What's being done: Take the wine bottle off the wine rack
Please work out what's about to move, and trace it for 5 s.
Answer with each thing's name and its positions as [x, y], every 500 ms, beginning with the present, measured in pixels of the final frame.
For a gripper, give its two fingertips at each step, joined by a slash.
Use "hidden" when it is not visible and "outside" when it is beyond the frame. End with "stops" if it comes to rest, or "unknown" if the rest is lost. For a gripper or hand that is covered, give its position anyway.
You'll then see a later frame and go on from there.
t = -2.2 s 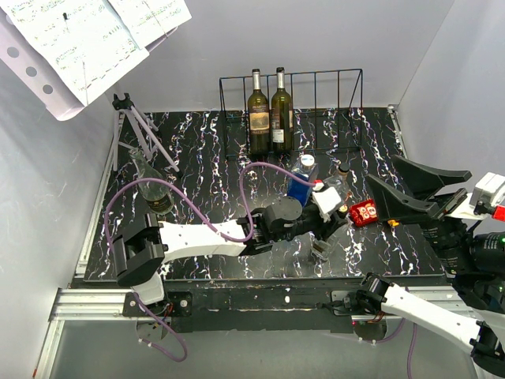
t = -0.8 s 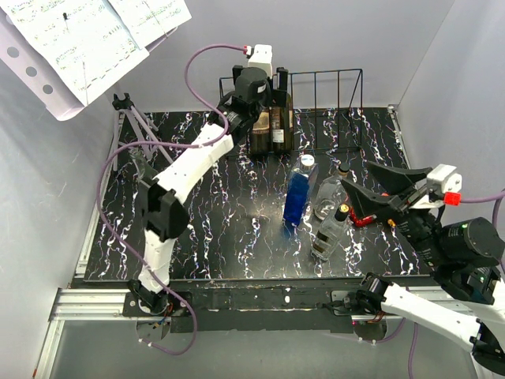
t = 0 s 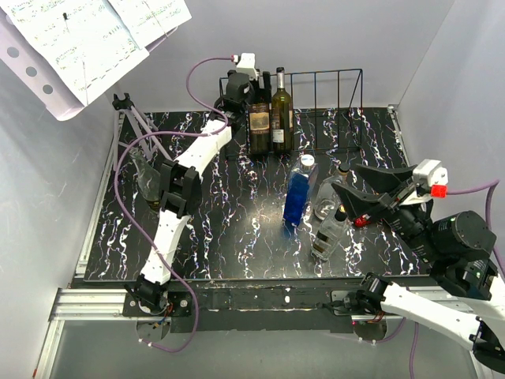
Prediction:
dark wine bottle with tan label: [259, 117] [259, 117] [258, 116] [258, 114] [262, 112] [260, 120] [246, 146] [233, 184] [234, 210] [234, 220] [234, 221]
robot's left gripper: [251, 84]/[271, 86] [254, 84]/[272, 86] [254, 86]/[268, 88] [260, 82]/[265, 83] [266, 84]/[270, 85] [263, 81]/[268, 83] [249, 104]/[254, 106] [236, 155]/[240, 159] [240, 189]/[244, 194] stops
robot's right gripper: [333, 182]/[354, 166] [321, 180]/[342, 163] [315, 171]/[338, 154] [315, 167]/[339, 151] [320, 167]/[344, 151] [326, 171]/[350, 155] [328, 173]/[352, 158] [290, 167]/[310, 153] [234, 181]/[249, 168] [234, 190]/[245, 181] [234, 187]/[239, 183]

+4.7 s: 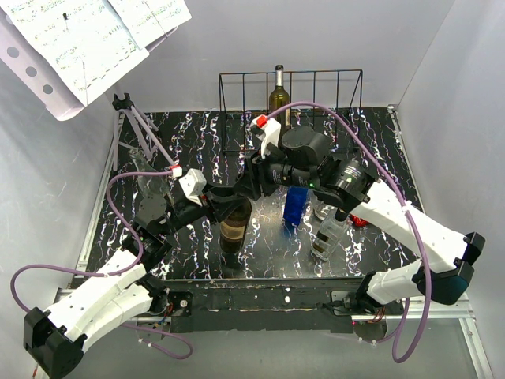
dark wine bottle with tan label: [234, 220] [239, 223] [276, 227] [291, 224] [295, 223] stops
robot's left gripper: [242, 192]/[246, 197] [238, 186]/[249, 203] [235, 180]/[251, 203] [228, 176]/[248, 195] [220, 168]/[244, 181] [218, 167]/[242, 179] [204, 165]/[230, 181] [196, 173]/[222, 189] [229, 111]/[258, 115] [259, 96]/[283, 97] [262, 86]/[279, 86]
robot's right gripper: [233, 189]/[244, 180] [239, 191]/[246, 185] [277, 204]/[283, 197] [287, 210]/[293, 202] [291, 206]/[299, 198] [289, 199]/[303, 188] [271, 139]/[294, 128] [267, 94]/[290, 86] [307, 118]/[331, 113] [316, 154]/[336, 146] [310, 165]/[327, 157]

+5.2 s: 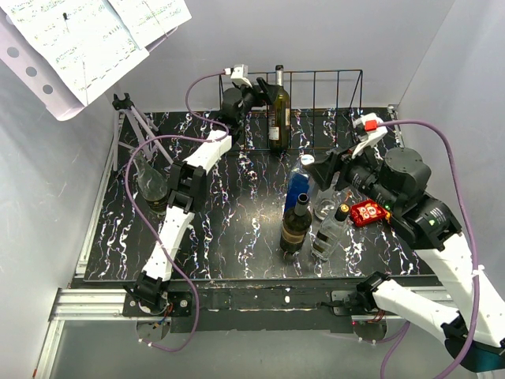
robot's left gripper: [266, 85]/[281, 86] [273, 84]/[288, 85] [275, 89]/[278, 89] [264, 86]/[278, 89] [239, 82]/[262, 92] [208, 134]/[233, 148] [208, 158]/[233, 174] [214, 154]/[238, 171] [270, 176]/[286, 201] [252, 133]/[279, 145] [246, 96]/[269, 99]
robot's right gripper: [306, 165]/[324, 157] [302, 162]/[319, 154] [295, 154]/[312, 148] [295, 119]/[318, 114] [286, 76]/[310, 73] [275, 94]/[294, 92] [277, 87]/[296, 86] [294, 56]/[317, 54] [321, 101]/[345, 99] [337, 109]/[363, 107] [339, 118]/[365, 116]

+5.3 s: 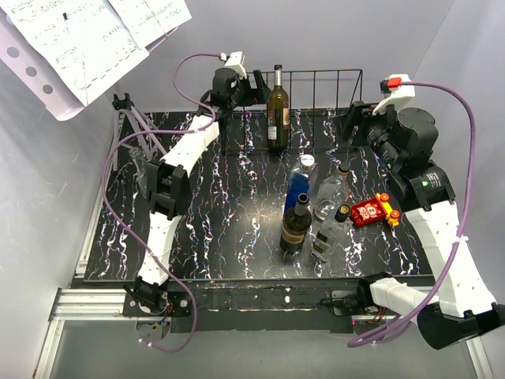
green wine bottle with white label: [278, 114] [278, 114] [279, 114] [279, 114] [279, 114] [279, 114] [279, 114] [279, 114] [278, 114] [270, 113] [260, 112]
black wire wine rack: [290, 110] [290, 110] [290, 110] [290, 110] [290, 110] [290, 110] [290, 110] [290, 110] [289, 110] [282, 110] [272, 109]
robot's left gripper: [253, 92]/[272, 91] [266, 94]/[282, 93] [269, 108]/[284, 108] [264, 110]/[277, 111] [250, 117]/[265, 118] [240, 117]/[256, 119] [234, 118]/[245, 119] [227, 118]/[236, 118] [226, 118]/[235, 118] [216, 121]/[225, 120] [204, 121]/[214, 120]
robot's right gripper: [335, 117]/[359, 115] [328, 115]/[350, 114] stops

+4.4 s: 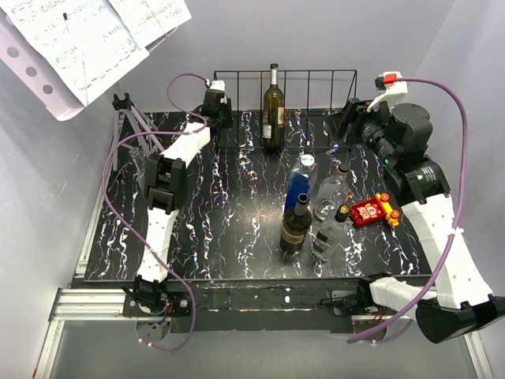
green wine bottle with white label: [273, 113] [261, 112] [258, 112] [258, 112] [258, 111] [258, 111] [258, 113] [258, 113] [258, 113] [258, 113] [257, 119]
black wire wine rack: [285, 110] [273, 109] [270, 109] [270, 109] [271, 108] [271, 108] [271, 111] [271, 111] [271, 111] [271, 111] [271, 117]
robot's left gripper: [219, 121]/[228, 120] [206, 121]/[214, 120] [215, 111]/[229, 110] [239, 71]/[254, 72] [256, 85]/[269, 86] [255, 86]/[266, 88] [254, 100]/[260, 101] [246, 122]/[254, 123] [219, 126]/[230, 126] [221, 134]/[229, 134] [224, 149]/[224, 149]
robot's right gripper: [327, 116]/[348, 115] [327, 116]/[348, 114] [327, 116]/[348, 114] [325, 117]/[345, 115] [317, 116]/[336, 115] [314, 117]/[332, 116] [321, 116]/[340, 115] [323, 120]/[342, 118] [328, 122]/[347, 120] stops

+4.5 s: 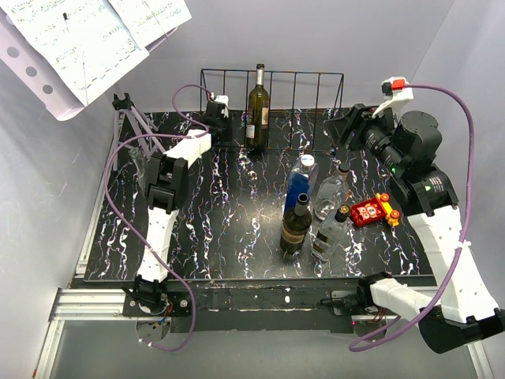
green wine bottle with white label: [258, 113] [257, 120] [256, 127] [255, 133] [255, 133] [255, 132] [257, 131] [257, 130] [258, 130] [261, 128] [256, 136]
black wire wine rack: [271, 111] [271, 117] [271, 124] [271, 130] [271, 130] [272, 129] [274, 128] stops
robot's left gripper: [222, 135]/[229, 135] [223, 150]/[223, 150] [217, 156]/[221, 157] [211, 143]/[227, 145] [228, 77]/[245, 78] [250, 99]/[265, 102] [258, 98]/[270, 100] [265, 98]/[271, 99] [266, 98]/[271, 100] [265, 99]/[270, 101] [255, 111]/[261, 114]
robot's right gripper: [327, 121]/[346, 120] [328, 122]/[347, 120] [332, 124]/[351, 121] [334, 126]/[353, 123] [337, 126]/[357, 123] [338, 127]/[359, 123] [337, 128]/[358, 125] [337, 129]/[357, 125] [337, 129]/[358, 125] [340, 130]/[361, 126] [342, 134]/[362, 130]

